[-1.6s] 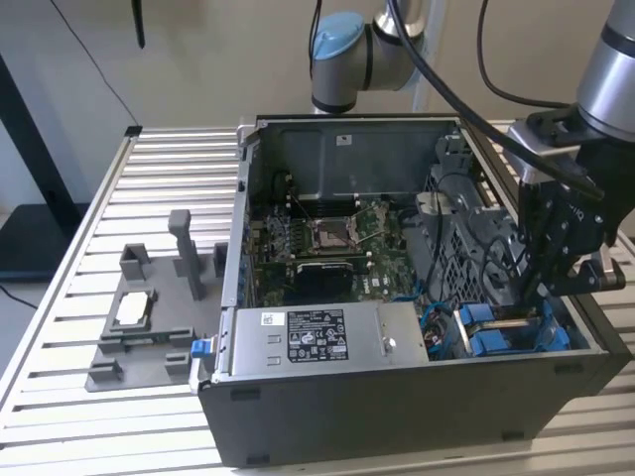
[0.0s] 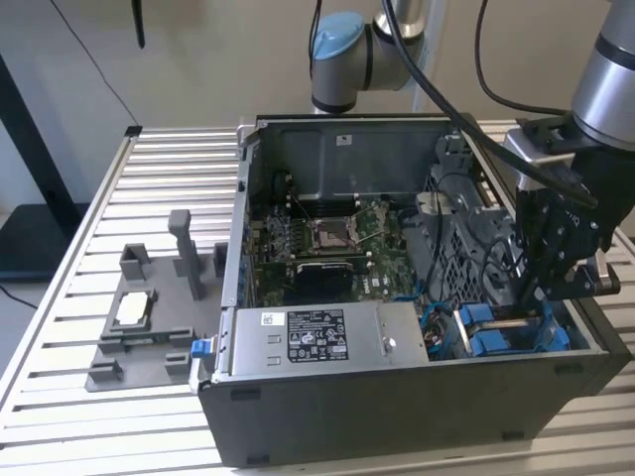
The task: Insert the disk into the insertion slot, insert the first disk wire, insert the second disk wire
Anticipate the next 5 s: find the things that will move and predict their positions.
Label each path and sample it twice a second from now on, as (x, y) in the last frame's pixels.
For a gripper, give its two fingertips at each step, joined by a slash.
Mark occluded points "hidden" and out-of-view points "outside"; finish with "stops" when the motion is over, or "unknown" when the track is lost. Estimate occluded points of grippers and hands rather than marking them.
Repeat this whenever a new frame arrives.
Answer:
black robot gripper: (514, 301)/(520, 311) (513, 301)/(523, 313) (517, 294)/(528, 306) (522, 284)/(534, 297) (528, 273)/(542, 286) (534, 262)/(549, 274) (538, 257)/(553, 269) (539, 256)/(553, 268) (539, 254)/(554, 265) (538, 253)/(553, 264) (536, 252)/(548, 266)

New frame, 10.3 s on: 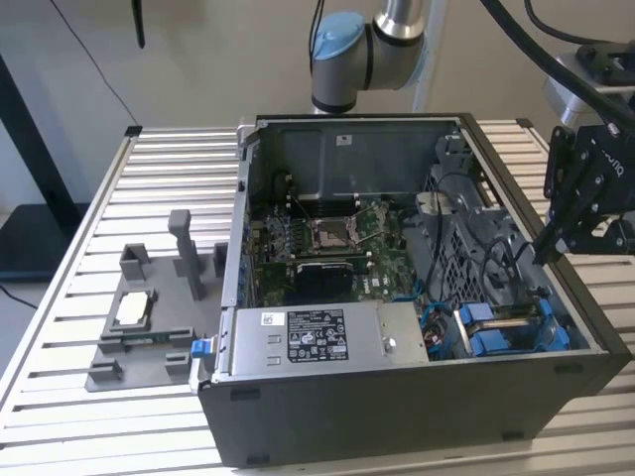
black disk wire: (501, 258) (497, 256) (493, 255) (490, 255) (487, 256) (484, 257) (481, 258) stops
black robot gripper: (534, 254)/(538, 264) (526, 247)/(530, 257) (518, 243)/(522, 252) (511, 241)/(515, 250) (505, 244)/(509, 253) (498, 246)/(502, 255) (490, 248)/(494, 257) (483, 248)/(487, 257) (478, 249)/(481, 258) (479, 251)/(483, 260) (483, 254)/(487, 263)

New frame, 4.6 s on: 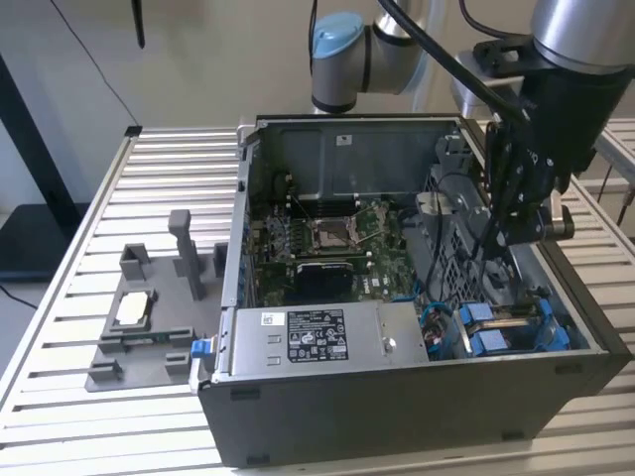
black disk wire: (476, 259) (478, 260) (479, 261) (480, 263) (480, 265) (482, 266) (483, 268) stops
black robot gripper: (479, 251)/(483, 260) (484, 255)/(488, 264) (487, 259)/(491, 268) (488, 263)/(492, 272) (489, 267)/(493, 277) (492, 271)/(496, 281) (494, 276)/(498, 286) (497, 281)/(501, 291) (498, 282)/(502, 292) stops

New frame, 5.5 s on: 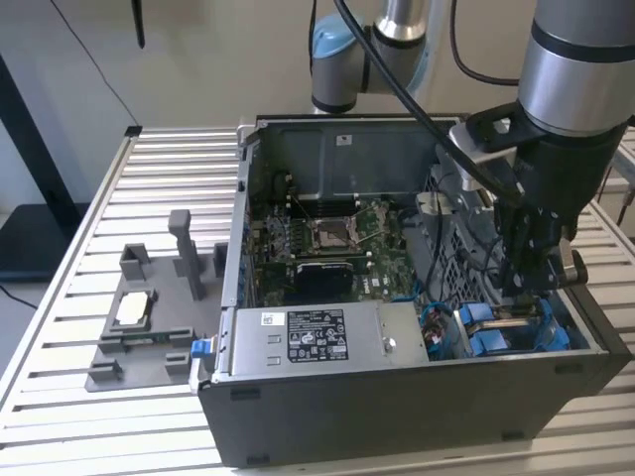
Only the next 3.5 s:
black robot gripper: (501, 288)/(505, 297) (502, 289)/(506, 299) (503, 290)/(507, 300) (504, 292)/(508, 302) (504, 293)/(508, 303) (504, 296)/(508, 306) stops

